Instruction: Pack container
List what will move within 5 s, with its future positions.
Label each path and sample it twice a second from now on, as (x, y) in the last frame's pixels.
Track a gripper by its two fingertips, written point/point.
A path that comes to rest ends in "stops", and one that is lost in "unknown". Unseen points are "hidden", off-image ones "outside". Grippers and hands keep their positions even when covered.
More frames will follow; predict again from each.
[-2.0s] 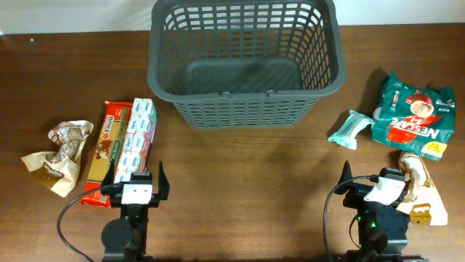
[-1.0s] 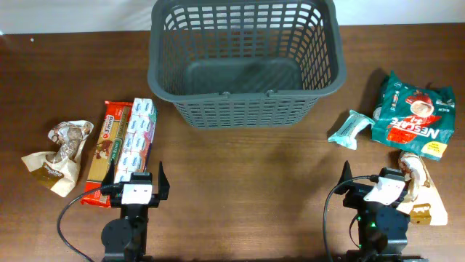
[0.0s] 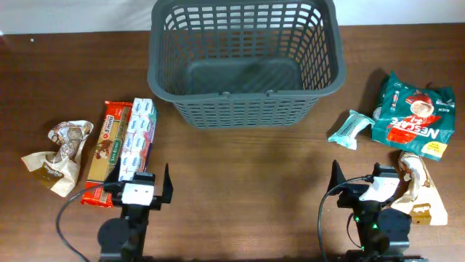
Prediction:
green Nescafe coffee bag: (414, 116) (414, 116) (414, 116) (414, 117) (416, 117) (421, 100) (402, 28) (253, 34) (245, 51) (253, 66) (255, 69)
robot's left gripper: (124, 160)/(165, 164) (73, 105)/(122, 104) (68, 103)/(111, 101) stops
robot's right gripper: (336, 161)/(374, 164) (370, 103)/(421, 106) (412, 79)/(450, 97) (372, 108)/(406, 116) (392, 114)/(398, 115) (395, 105)/(397, 106) outside (259, 32)/(261, 31) (247, 57)/(248, 55) (239, 57)/(254, 46) outside

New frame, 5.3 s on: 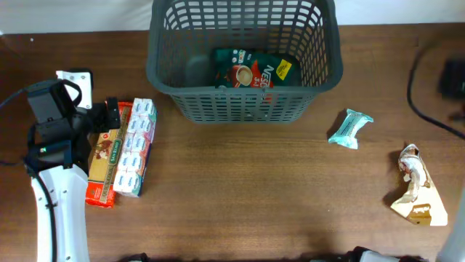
crumpled beige and brown pouch: (419, 189) (419, 189) (419, 189) (416, 188) (345, 113) (274, 38) (257, 46) (254, 69) stops
robot's right gripper: (452, 80)/outside (402, 167)/(434, 173) (399, 179)/(428, 183) (416, 182)/(417, 183) (440, 49)/(440, 49) (270, 9)/(270, 9) (252, 49)/(252, 48) (266, 46)/(288, 28) (446, 38)/outside (358, 106)/(380, 117) (349, 121)/(353, 123)

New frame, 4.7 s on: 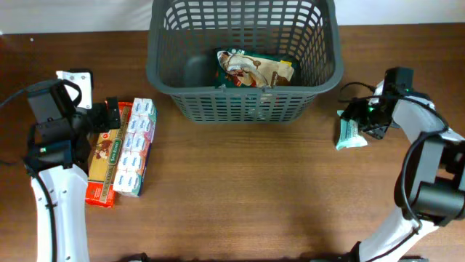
small teal packet: (350, 130) (349, 127) (379, 34) (285, 34) (270, 52) hidden hidden (286, 63) stops
Kleenex tissue multipack: (135, 147) (135, 147) (135, 147) (135, 147) (135, 147) (135, 147) (135, 147) (135, 147) (135, 147) (135, 147) (128, 129)
robot's left gripper: (70, 105)/(112, 103) (70, 105)/(112, 103) (70, 105)/(112, 103) (70, 105)/(112, 103) (70, 105)/(112, 103) (70, 105)/(112, 103) (70, 105)/(112, 103) (72, 104)/(114, 102) (101, 135)/(136, 132) (126, 143)/(152, 144) (136, 143)/(140, 143)
robot's right gripper: (343, 116)/(363, 128) (349, 119)/(350, 120) outside (274, 25)/(275, 23) (262, 53)/(263, 52) (266, 45)/(289, 31) (421, 5)/outside (426, 50)/outside stops

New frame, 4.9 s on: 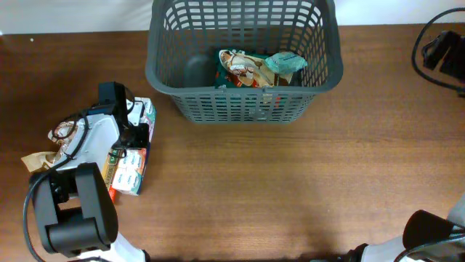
Kleenex tissue multipack: (134, 146) (102, 62) hidden (240, 45) stops
robot's left gripper: (137, 143)/(140, 143) (101, 58)/(107, 58) outside (239, 29)/(241, 34) (223, 5)/(243, 39) (95, 33)/(140, 55) (82, 123)/(117, 125) (89, 140)/(122, 140) (95, 142)/(125, 142) (110, 148)/(119, 148) (118, 144)/(123, 144)

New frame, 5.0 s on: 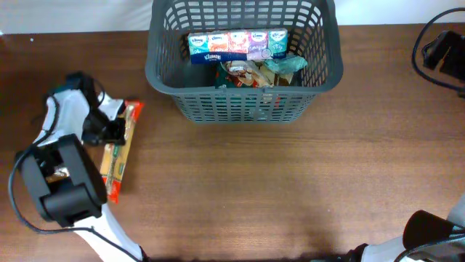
red and yellow spaghetti packet: (118, 151) (92, 40) (243, 1) (237, 43) (230, 61) stops
crumpled beige and brown pouch: (60, 158) (60, 158) (60, 158) (60, 158) (60, 158) (60, 158) (60, 158) (61, 158) (59, 140) (68, 59) (182, 32)
robot's left gripper: (118, 144)/(123, 144) (95, 20)/(101, 23) outside (238, 46)/(240, 56) outside/(225, 32) (33, 60)/(85, 81) (39, 135)/(80, 135) (65, 156)/(96, 155) (73, 144)/(75, 144) (66, 17)/(69, 18) (218, 12)/(219, 15)

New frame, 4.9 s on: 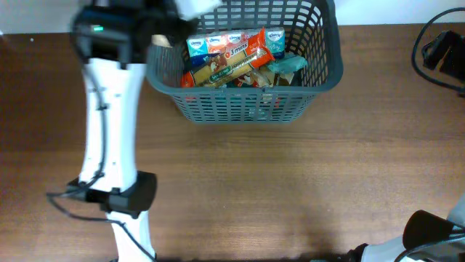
crumpled beige and brown pouch: (178, 25) (197, 56) (205, 75) stops
robot's left gripper: (197, 4)/(199, 7) (235, 51)/(236, 57) (222, 18)/(237, 55) outside/(74, 1) outside/(72, 27) (24, 28)/(82, 56) (30, 41)/(86, 69) stops
robot's right gripper: (424, 50)/outside (424, 50)/outside (424, 50)/(464, 66) (424, 50)/outside (424, 50)/(464, 66) (359, 46)/(401, 50) (385, 46)/(447, 39) (370, 112)/(424, 112) (353, 148)/(400, 147) (335, 156)/(377, 152) (329, 160)/(368, 156)

